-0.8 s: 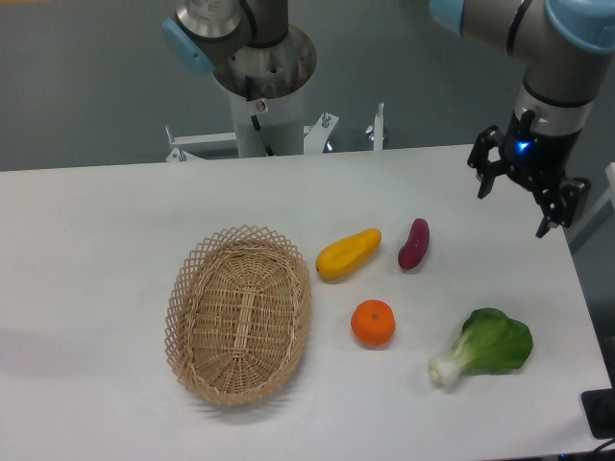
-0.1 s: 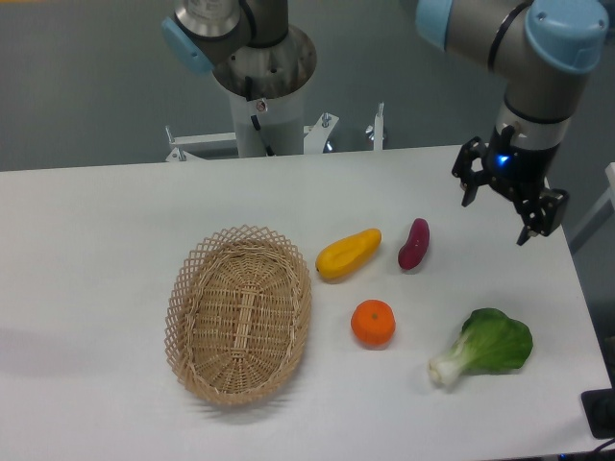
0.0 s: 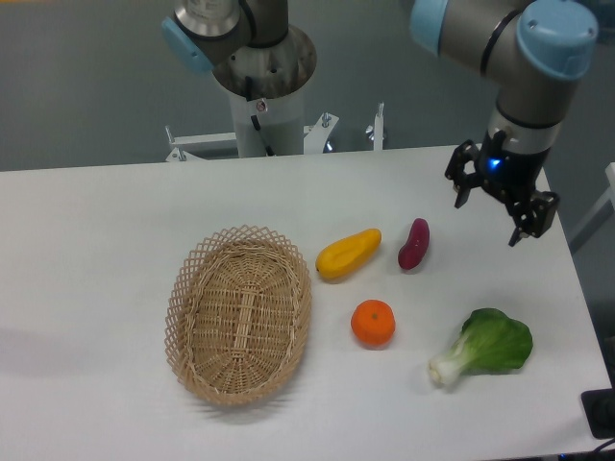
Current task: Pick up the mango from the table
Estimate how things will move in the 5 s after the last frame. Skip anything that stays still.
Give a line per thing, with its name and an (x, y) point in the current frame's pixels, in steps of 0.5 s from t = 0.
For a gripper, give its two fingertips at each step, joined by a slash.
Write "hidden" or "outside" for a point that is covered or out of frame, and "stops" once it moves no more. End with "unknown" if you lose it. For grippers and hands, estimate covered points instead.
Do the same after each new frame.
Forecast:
yellow mango: (348, 254) (348, 254) (348, 254) (348, 254) (348, 254) (347, 256) (346, 257) (364, 259) (401, 248) (439, 229) (466, 214)
gripper: (514, 239)/(464, 204) (470, 253)/(425, 223) (419, 260)/(379, 231) (390, 261)/(354, 231) (373, 256)/(339, 225) (366, 260)/(336, 233) (360, 256)/(346, 244) (377, 261)/(363, 249) (416, 252)/(397, 237) (465, 227)/(443, 213) (490, 212)/(469, 198)

